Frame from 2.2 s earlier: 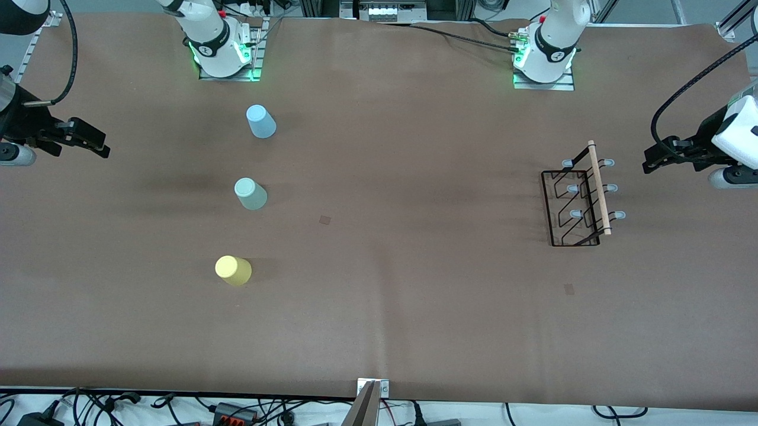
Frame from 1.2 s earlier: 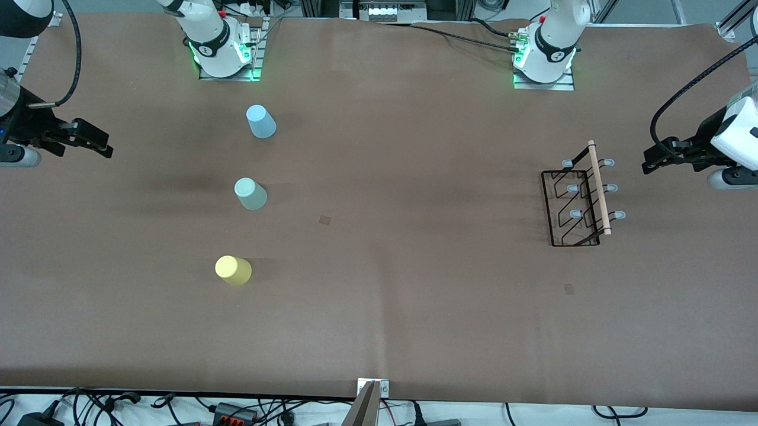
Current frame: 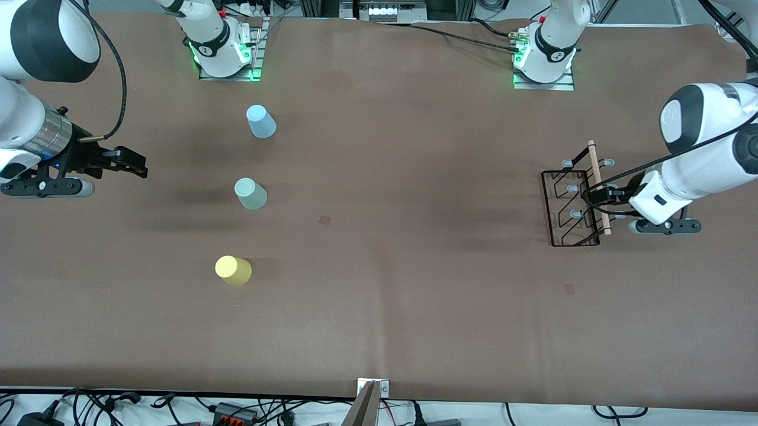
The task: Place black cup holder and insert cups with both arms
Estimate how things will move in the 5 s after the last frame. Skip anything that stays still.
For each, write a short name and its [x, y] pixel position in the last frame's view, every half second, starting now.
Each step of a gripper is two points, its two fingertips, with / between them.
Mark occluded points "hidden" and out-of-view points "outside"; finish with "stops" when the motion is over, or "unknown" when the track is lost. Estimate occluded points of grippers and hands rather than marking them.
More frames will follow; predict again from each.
black wire cup holder with wooden handle: [580, 201] [580, 201] [580, 201] [575, 197] [566, 189] [556, 180] [490, 179] [413, 179] [372, 178] stops
pale green cup: [250, 193] [250, 193] [250, 193] [250, 193] [250, 193] [250, 193] [250, 193] [250, 193] [250, 194] [251, 195] [266, 185]
robot's left gripper: [594, 204]/[630, 204] [588, 196]/[615, 196] [590, 193]/[609, 192] [594, 192]/[603, 192] [596, 192]/[602, 192] [578, 175]/[584, 175] [479, 160]/[486, 160] [391, 164]/[397, 164] [365, 170]/[371, 170] [357, 170]/[375, 171] [427, 181]/[466, 178]
robot's right gripper: [102, 174]/[144, 174] [124, 185]/[164, 185] [150, 188]/[189, 186] [202, 191]/[237, 189] [211, 185]/[245, 184] [225, 184]/[257, 185] [228, 184]/[259, 189] [230, 183]/[260, 187] [232, 184]/[261, 189] [236, 189]/[257, 192] [245, 177]/[270, 177]

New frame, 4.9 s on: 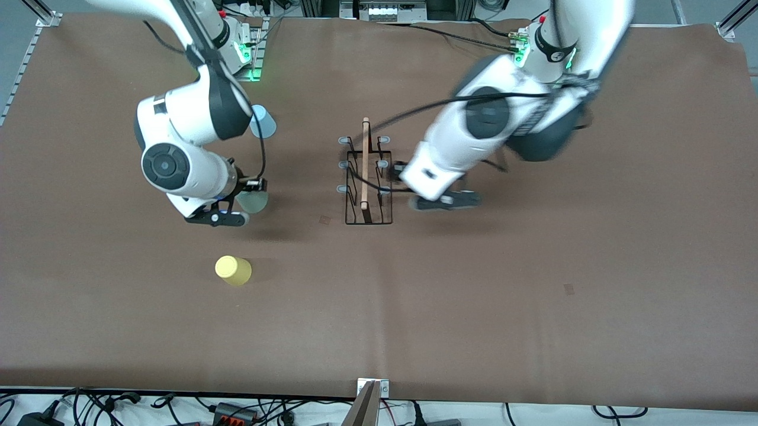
pale green cup: [251, 196] [307, 157] [335, 140] hidden hidden hidden hidden hidden [345, 149] stops
robot's left gripper: [400, 179]/[437, 177] [495, 182]/[536, 178] [609, 166]/[656, 165] [610, 167]/[656, 166] [600, 156]/[646, 157] [610, 159]/[656, 157] [608, 156]/[653, 155] stops
robot's right gripper: [235, 184]/[259, 186] [294, 144]/[319, 142] [318, 132]/[342, 128] [324, 128]/[348, 124] [327, 128]/[350, 124] [330, 132]/[353, 128] [331, 137]/[353, 134] [324, 141]/[357, 137] [292, 169]/[327, 169] [218, 239]/[251, 248] [200, 267]/[233, 273]

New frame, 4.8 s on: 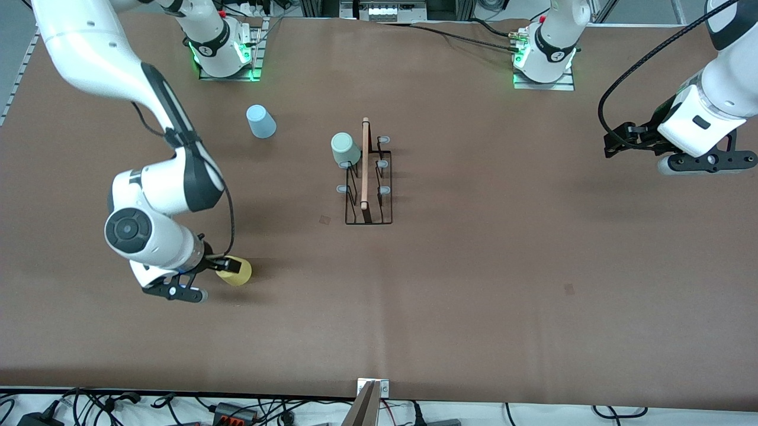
yellow cup: [233, 270] [233, 270] [231, 271] [247, 259] [286, 229] [327, 195] [334, 192] [340, 189] [341, 192] stops
robot's right gripper: [199, 262]/[233, 269] [208, 265]/[240, 271] [212, 264]/[242, 268] [219, 267]/[242, 269] [267, 220]/[293, 219] [318, 184]/[344, 182] [325, 184]/[350, 182] [327, 186]/[351, 184] [329, 188]/[353, 186] [330, 191]/[353, 190] [322, 195]/[357, 192]

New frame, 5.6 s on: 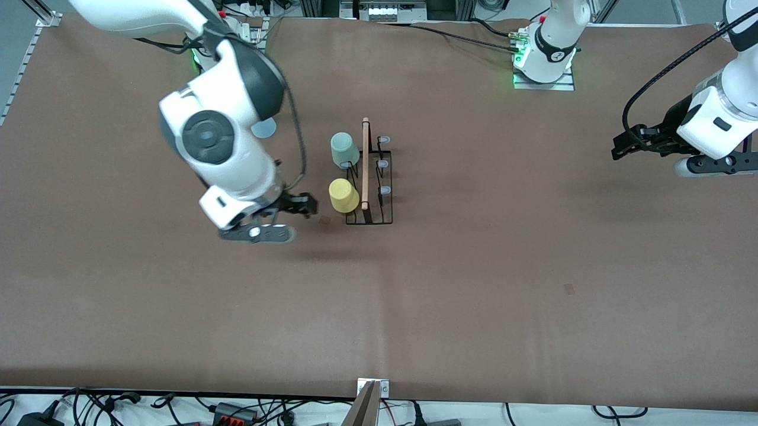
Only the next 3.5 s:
robot's right gripper: [265, 214]/[305, 216] [194, 228]/[235, 235] [136, 228]/[178, 237] [71, 219]/[114, 228] [40, 196]/[86, 200] [54, 176]/[98, 180] [57, 165]/[102, 168] [58, 162]/[102, 164]

